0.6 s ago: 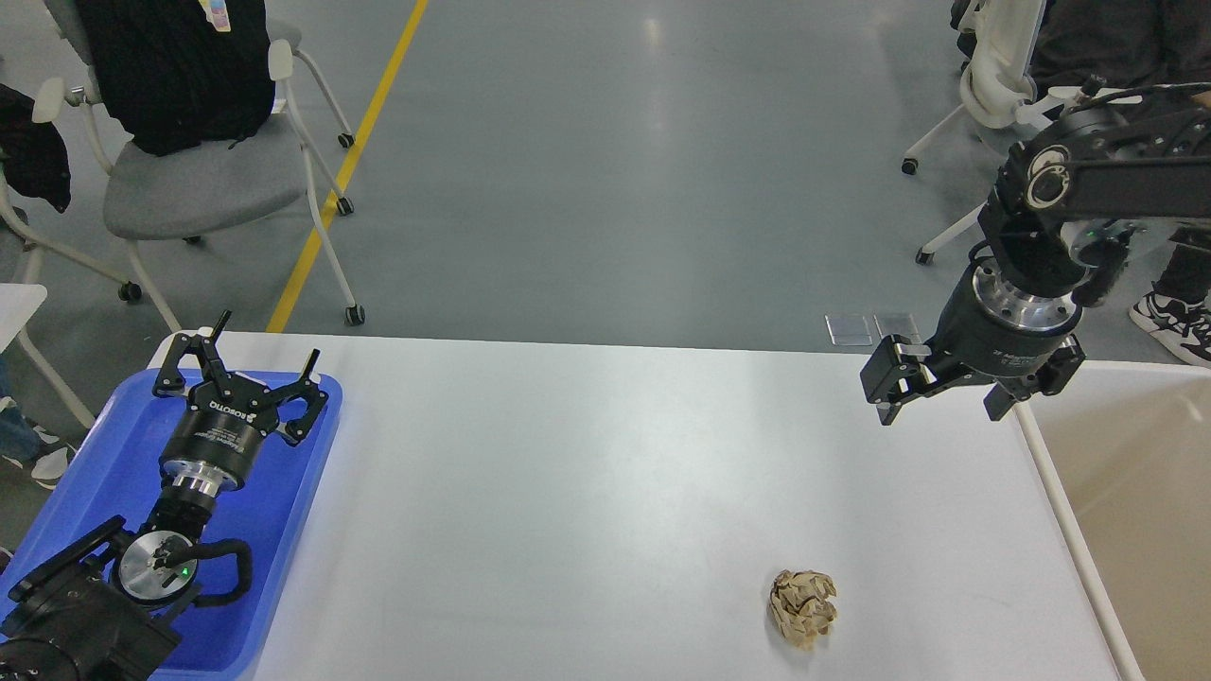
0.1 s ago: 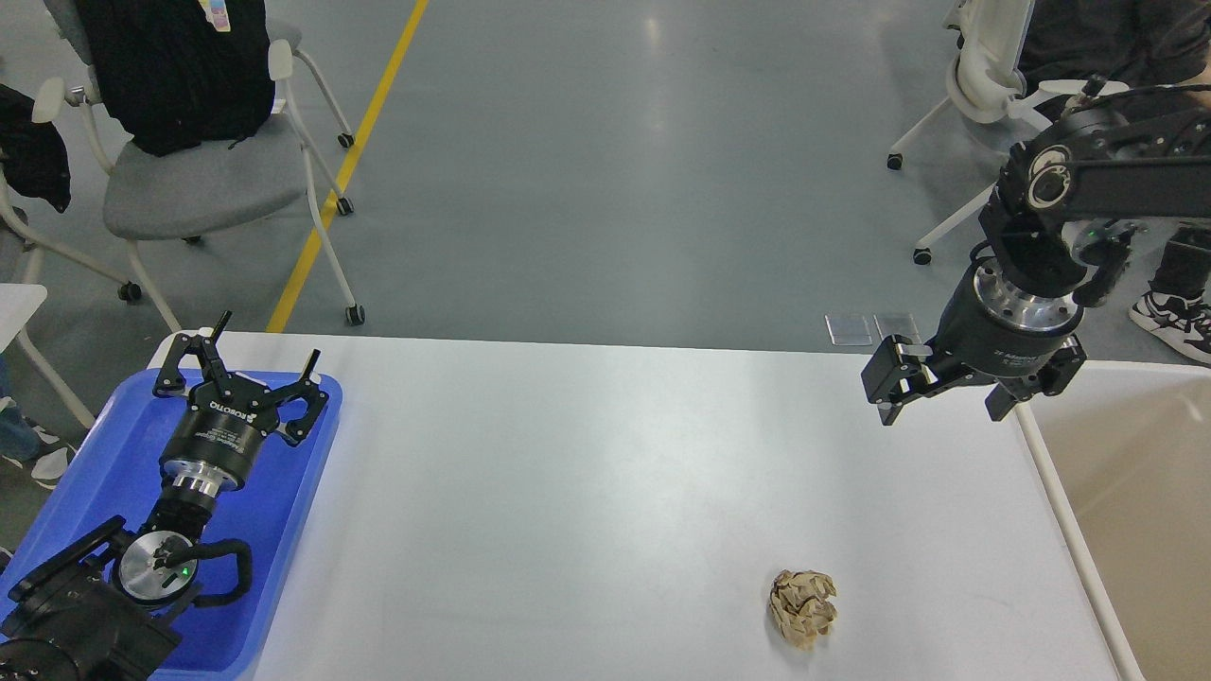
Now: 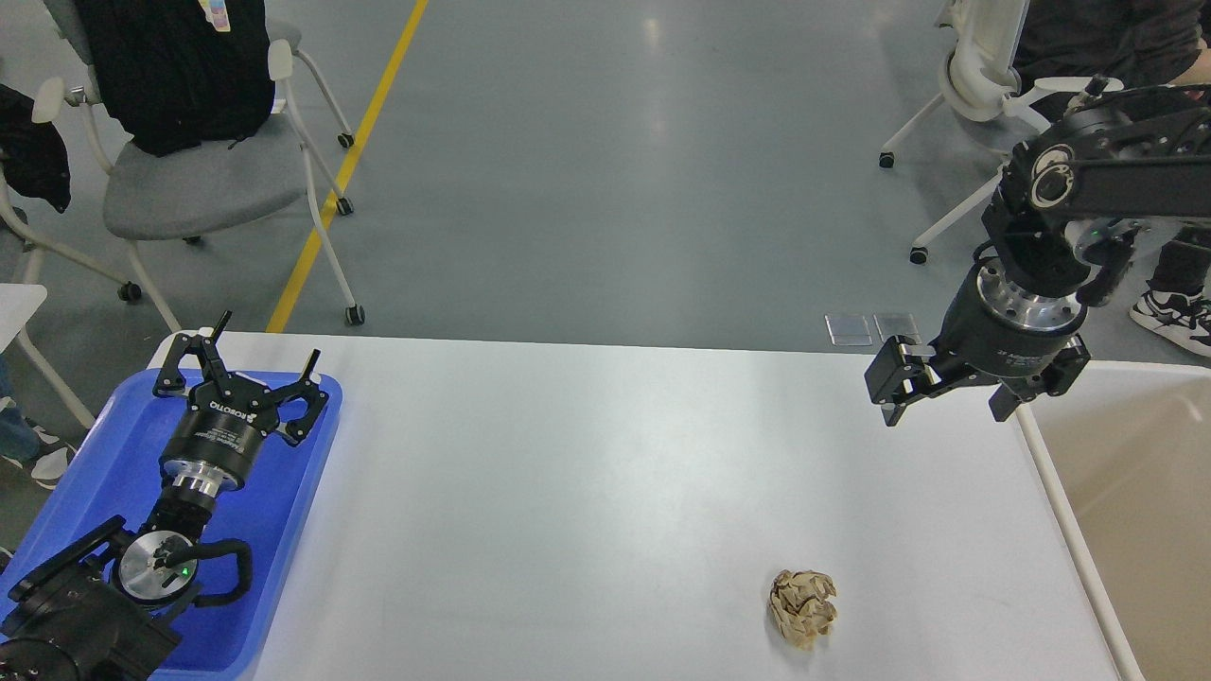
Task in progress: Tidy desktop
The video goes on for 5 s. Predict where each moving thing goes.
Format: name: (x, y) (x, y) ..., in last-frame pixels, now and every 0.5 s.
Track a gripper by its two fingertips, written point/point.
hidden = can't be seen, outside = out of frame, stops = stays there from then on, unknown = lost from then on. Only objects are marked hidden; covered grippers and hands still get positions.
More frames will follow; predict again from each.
crumpled brown paper ball: (802, 605) (802, 605) (802, 605) (802, 605) (802, 605) (802, 605) (802, 605) (807, 607) (815, 608) (830, 592) (844, 530)
robot's right gripper: (877, 413)/(974, 413) (886, 398)/(983, 398) (886, 386)/(982, 392) (819, 423)/(906, 418) (746, 490)/(824, 466) (716, 557)/(793, 538) (728, 582)/(805, 569) (753, 603)/(829, 590) (776, 611)/(839, 597) (814, 584)/(814, 584) (827, 527)/(827, 527)

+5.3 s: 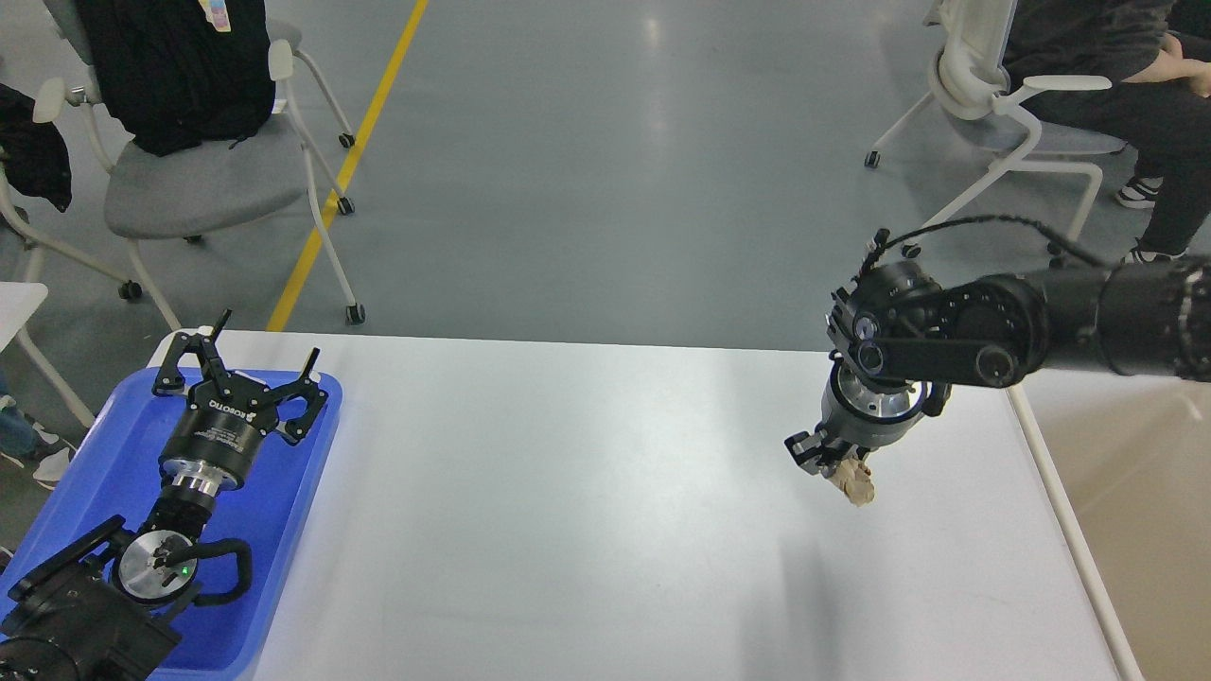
crumpled brown paper ball: (851, 477) (861, 356) (876, 292) (991, 266) (1135, 296) hidden hidden (1202, 482) hidden hidden hidden
robot's right gripper: (826, 459)/(826, 459) (833, 333)/(833, 333) (847, 275)/(847, 275) (945, 245)/(945, 245) (1146, 262)/(1146, 262) outside outside outside outside outside outside

